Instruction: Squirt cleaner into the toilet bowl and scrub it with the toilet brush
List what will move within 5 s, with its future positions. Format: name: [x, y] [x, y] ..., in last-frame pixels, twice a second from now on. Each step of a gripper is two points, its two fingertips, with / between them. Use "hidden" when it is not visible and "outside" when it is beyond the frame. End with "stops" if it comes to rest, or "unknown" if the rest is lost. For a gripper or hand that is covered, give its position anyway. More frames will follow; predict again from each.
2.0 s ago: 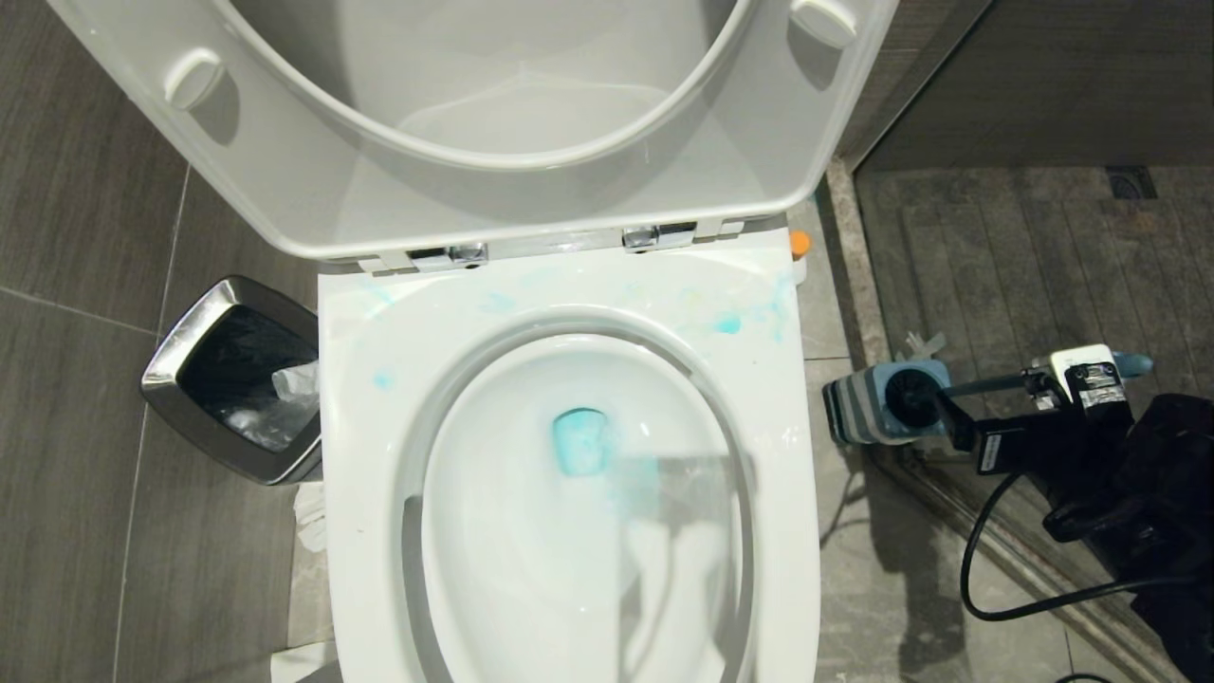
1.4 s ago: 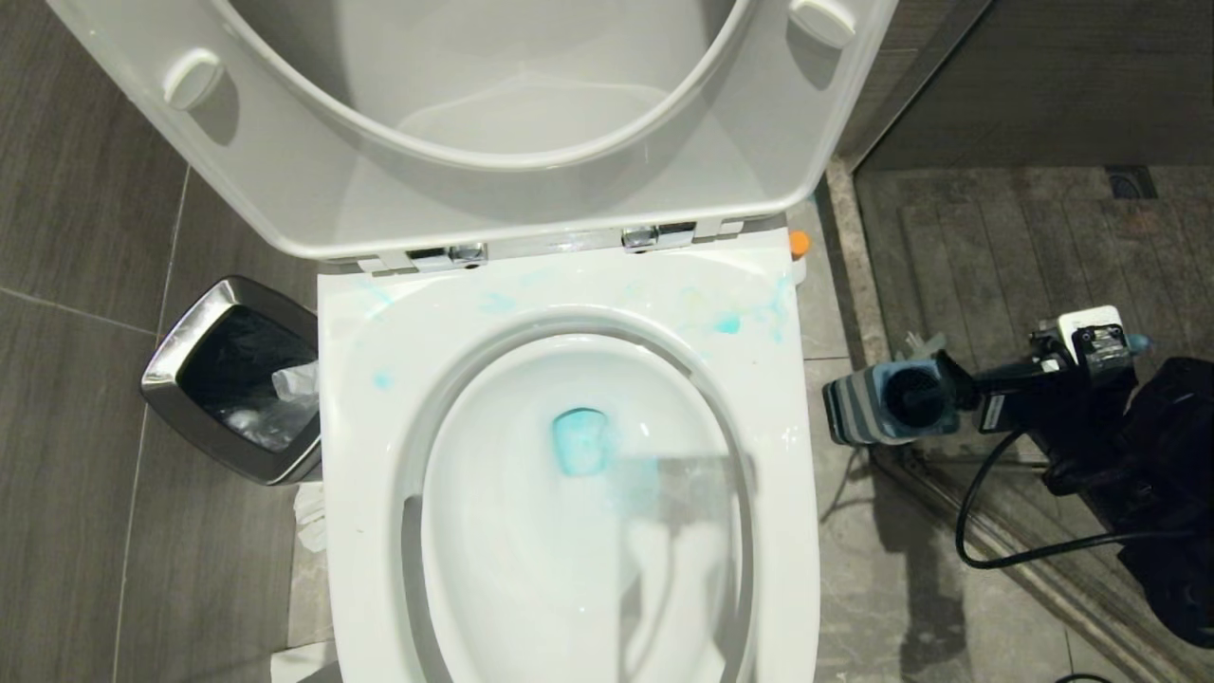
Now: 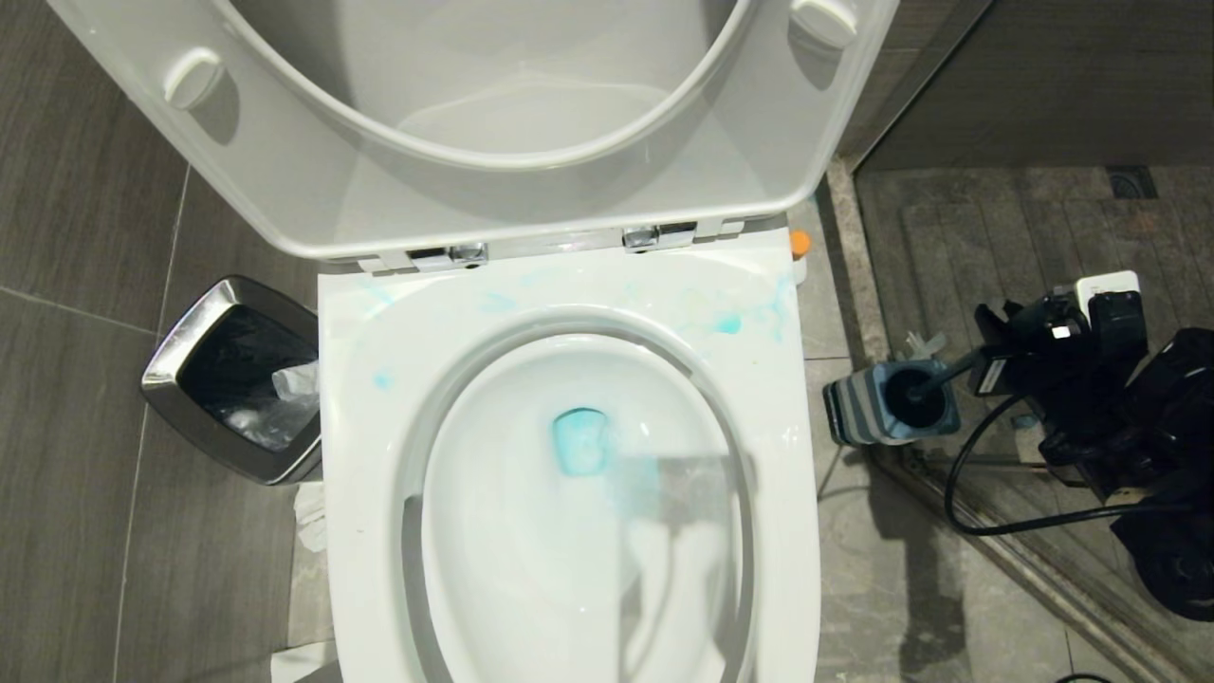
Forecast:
blue toilet brush with black bristles: [1013, 364] [1034, 376] [1068, 354] [1085, 335] [1089, 288] [1093, 277] [1039, 220] [946, 166] [802, 175] [688, 194] [601, 317]
robot's right gripper: [989, 317]/[1009, 314] [1016, 350]/[1037, 347] [1085, 313]/[1108, 309] [1147, 269]/[1170, 266] [1194, 185]/outside [1185, 170]/[1208, 166] [1061, 144]/[1086, 140] [940, 104]/[964, 101] [832, 45]/[857, 43] [676, 118]/[700, 115] [571, 255]/[591, 250]

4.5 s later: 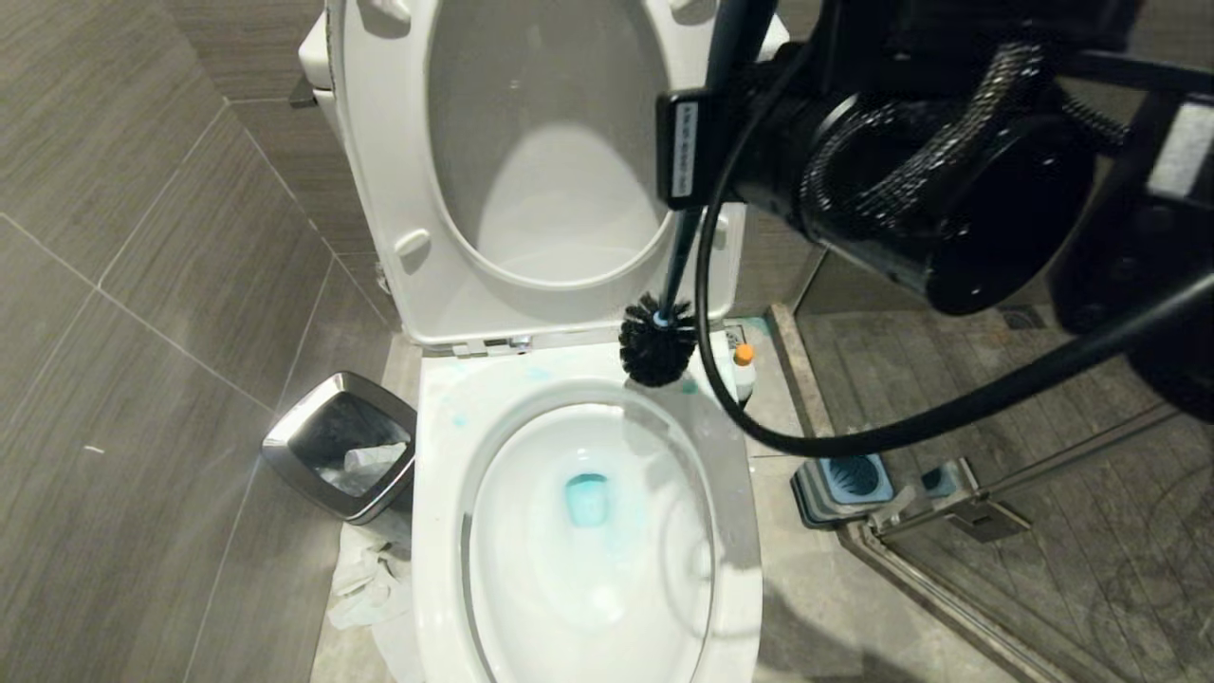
blue toilet brush with black bristles: [694, 186] [603, 310] [573, 412] [576, 443] [571, 432] [573, 404] [573, 436] [587, 419] [601, 402] [596, 390] [551, 414]
robot's right gripper: [684, 110]/[708, 107] [575, 246]/[595, 241] [543, 349]/[559, 345] [563, 399]/[577, 395] [550, 377]/[565, 373] [550, 347]/[567, 343] [558, 388]/[573, 383] [561, 415]/[575, 411] [590, 369]/[605, 365] [584, 349]/[600, 345] [540, 369]/[556, 365]

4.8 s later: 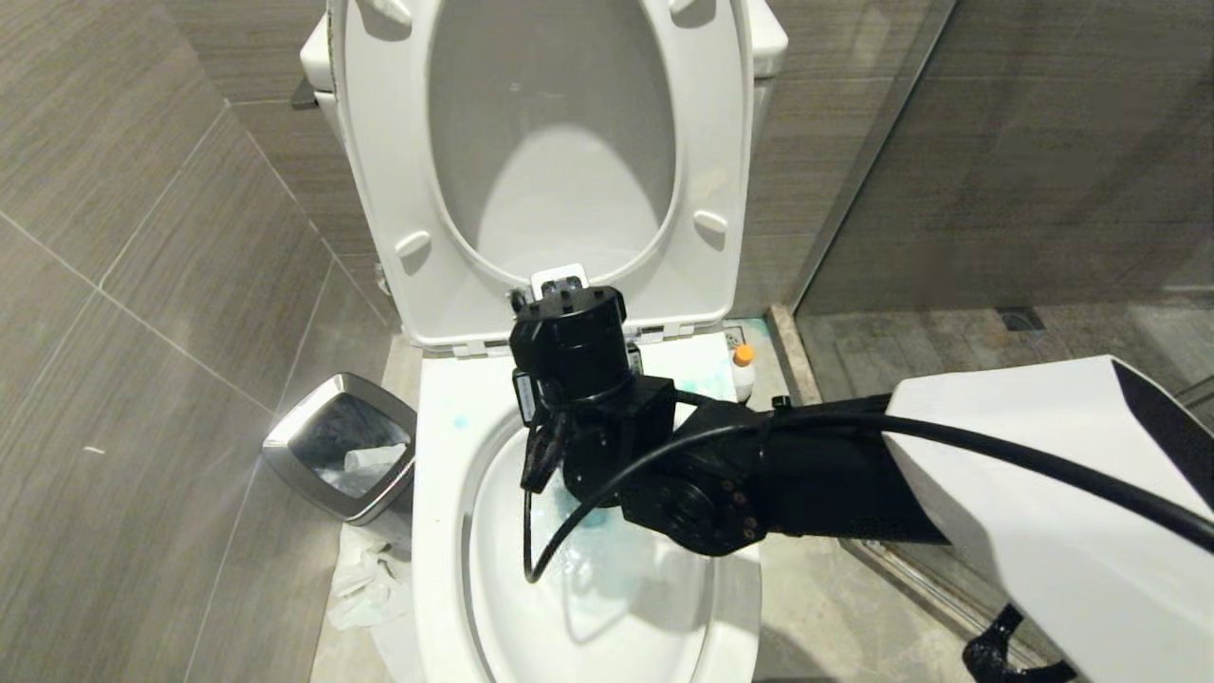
blue toilet brush with black bristles: [569, 389] [525, 452] [513, 528] [572, 557] [646, 511] [645, 423] [576, 390] [510, 459] [526, 545] [612, 539] [641, 479]
robot's right gripper: [561, 353]/[577, 349] [513, 392]/[529, 387] [481, 465]/[499, 457] [541, 514]/[560, 506] [635, 451]/[653, 447] [638, 368]/[655, 367] [576, 334]/[592, 333] [487, 393]/[505, 389] [488, 492]/[507, 485] [579, 505]/[598, 498] [652, 422]/[670, 418]

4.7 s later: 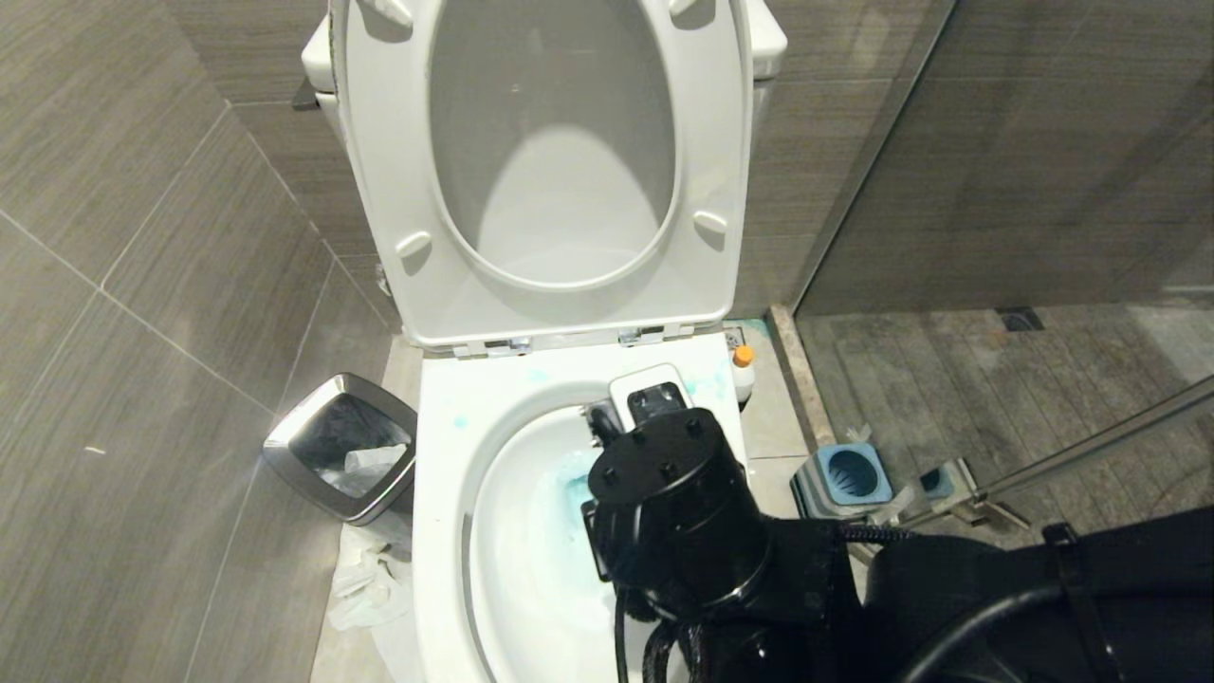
blue toilet brush with black bristles: [656, 505] [628, 456] [599, 408] [567, 449] [564, 430] [549, 430] [532, 434] [517, 437] [529, 418] [542, 399] [591, 407]
robot's right gripper: [630, 465]/[648, 460] [639, 380]/[657, 377] [585, 367]/[601, 364] [564, 408]/[578, 405] [564, 392]/[578, 389] [565, 334]/[581, 332] [523, 357]/[539, 353] [502, 376]/[518, 372] [509, 374]/[524, 370] [535, 343]/[551, 340] [574, 366]/[590, 361]

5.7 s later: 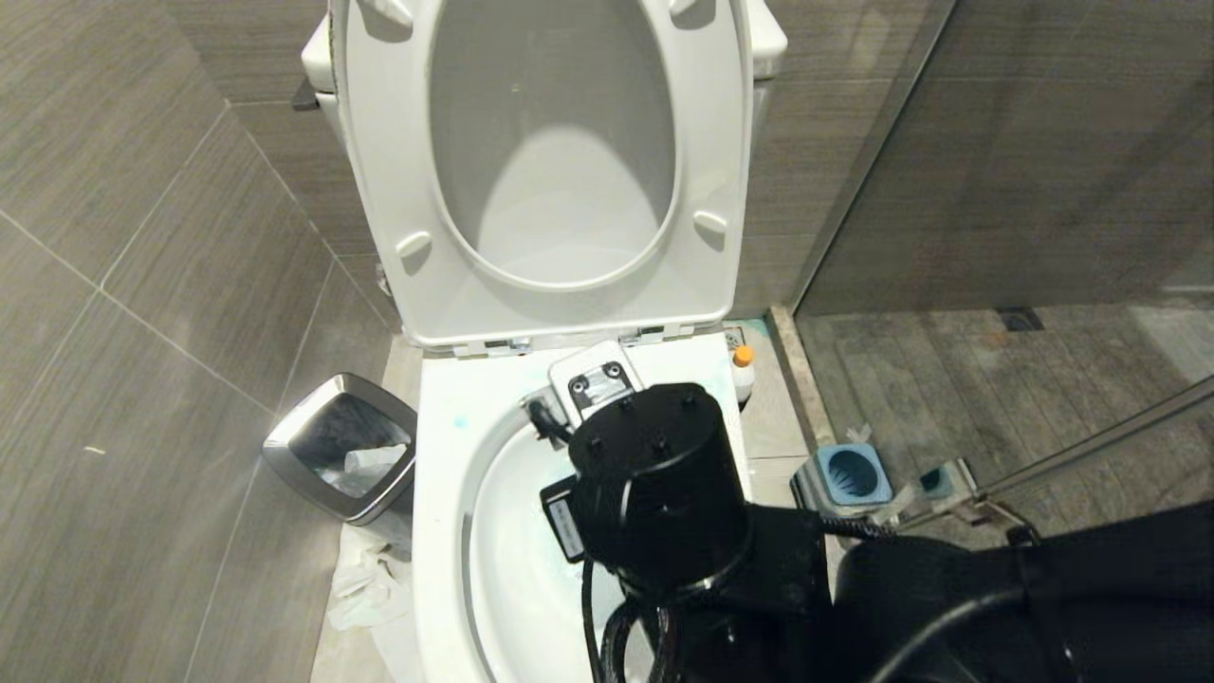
blue toilet brush with black bristles: [630, 499] [571, 588] [514, 579] [497, 530] [501, 452] [533, 405] [584, 369] [617, 404] [596, 484] [582, 511] [576, 476]
robot's right gripper: [592, 437]/[611, 429] [536, 525]/[557, 514] [476, 511]/[497, 501] [465, 464]/[483, 457] [486, 385]/[502, 380] [520, 356]/[535, 353] [571, 310]/[586, 307] [594, 365]/[610, 360] [567, 456]/[586, 449] [543, 454]/[561, 447] [570, 389]/[585, 386]

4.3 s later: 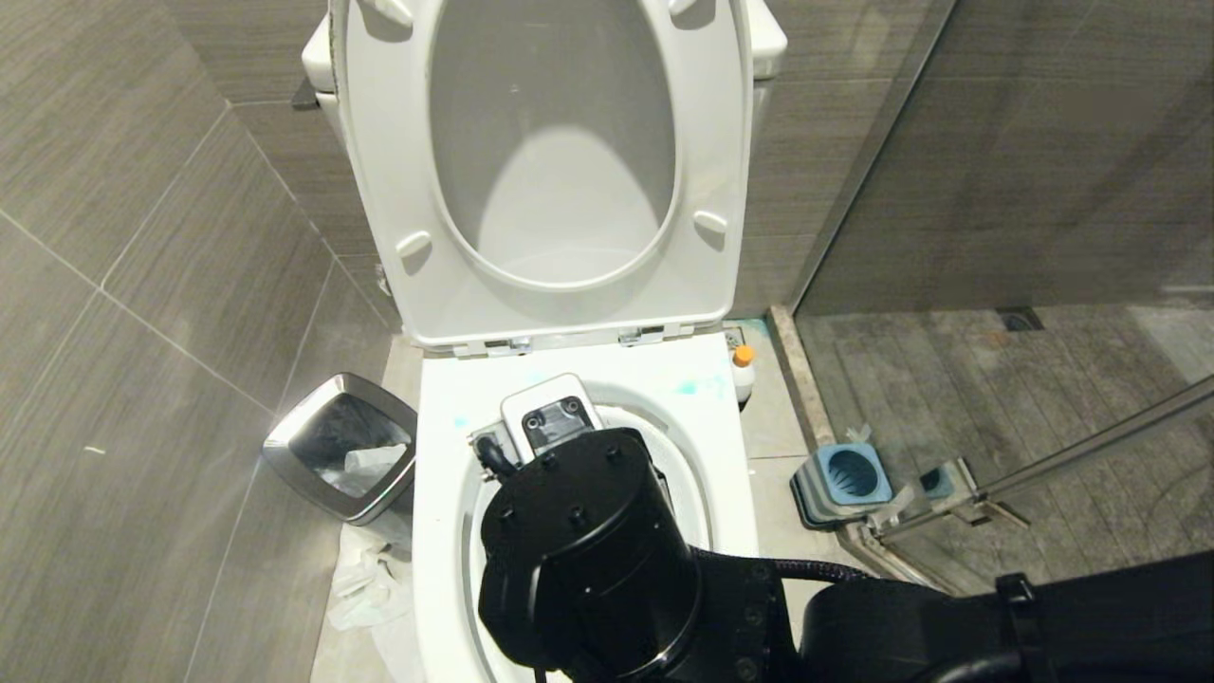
blue toilet brush with black bristles: [584, 527] [579, 493] [573, 458] [569, 438] [574, 414] [628, 347] [758, 243] [936, 221] [967, 296] [940, 344] [913, 387]
robot's right gripper: [544, 478]/[564, 470] [559, 414]/[576, 410] [568, 382]/[582, 378] [560, 395]/[574, 392] [558, 377]/[574, 372] [603, 315]/[622, 311] [727, 222]/[749, 219] [921, 192]/[943, 191] [962, 261]/[982, 260] [936, 326]/[952, 326] [915, 358]/[930, 358]

